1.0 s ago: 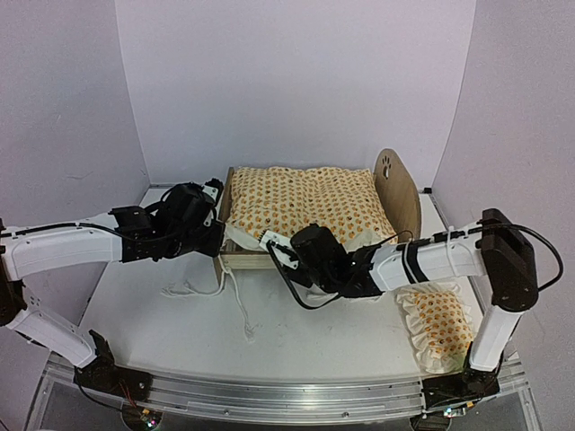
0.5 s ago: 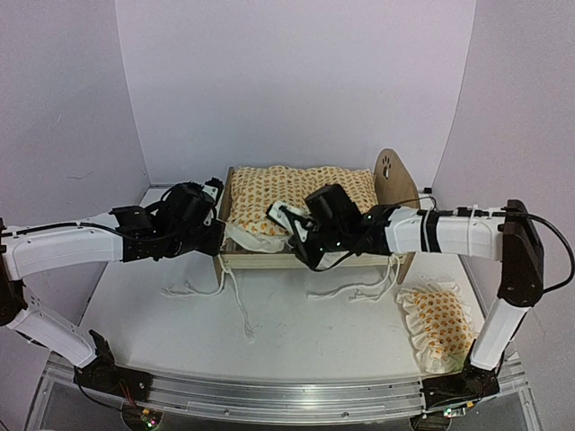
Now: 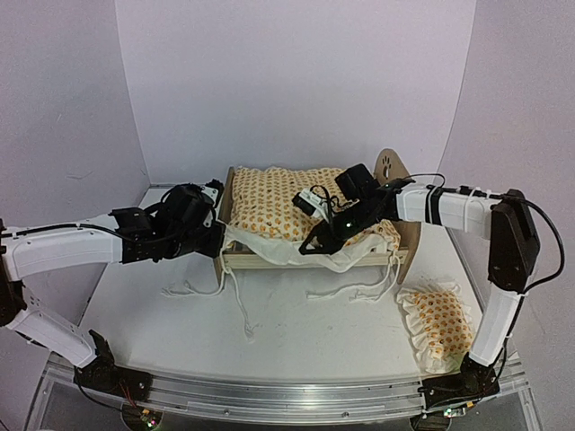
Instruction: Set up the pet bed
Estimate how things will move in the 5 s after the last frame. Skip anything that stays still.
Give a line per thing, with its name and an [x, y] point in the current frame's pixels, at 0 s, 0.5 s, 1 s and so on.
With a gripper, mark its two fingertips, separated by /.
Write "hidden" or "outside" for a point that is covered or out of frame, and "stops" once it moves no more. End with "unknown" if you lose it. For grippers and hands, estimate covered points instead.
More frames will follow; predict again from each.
robot's left gripper: [216, 231]/[217, 231] [195, 231]/[227, 243] [233, 215]/[264, 222] [242, 235]/[264, 239] [232, 233]/[251, 235] [231, 230]/[252, 232] [221, 206]/[249, 211] [241, 244]/[261, 250] [225, 235]/[252, 242] [216, 202]/[246, 209] [198, 196]/[229, 203]
robot's right gripper: [300, 252]/[302, 251] [345, 242]/[366, 229] [381, 272]/[400, 259] [374, 246]/[376, 245] [393, 248]/[393, 248] [365, 283]/[367, 281] [380, 250]/[397, 240] [367, 274]/[373, 270] [378, 245]/[396, 240] [464, 237]/[498, 252] [421, 314]/[452, 323]

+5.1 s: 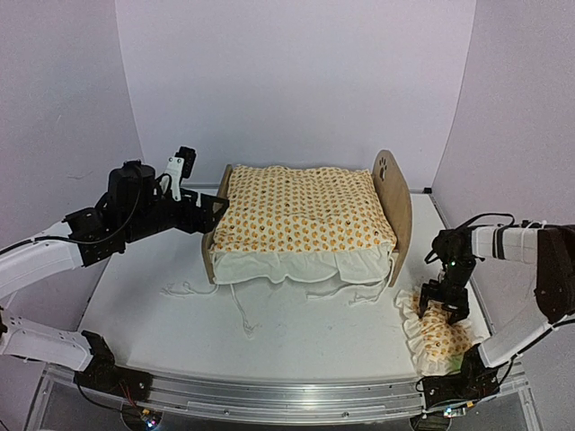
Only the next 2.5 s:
small ruffled pillow: [438, 330] [460, 230] [367, 170] [366, 186] [362, 191] [360, 191]
robot's right gripper: [421, 315]/[449, 323] [459, 238]/[460, 239] [359, 133]/[360, 134] [373, 174]/[375, 175] [351, 169]/[374, 175] [352, 149]/[385, 151]

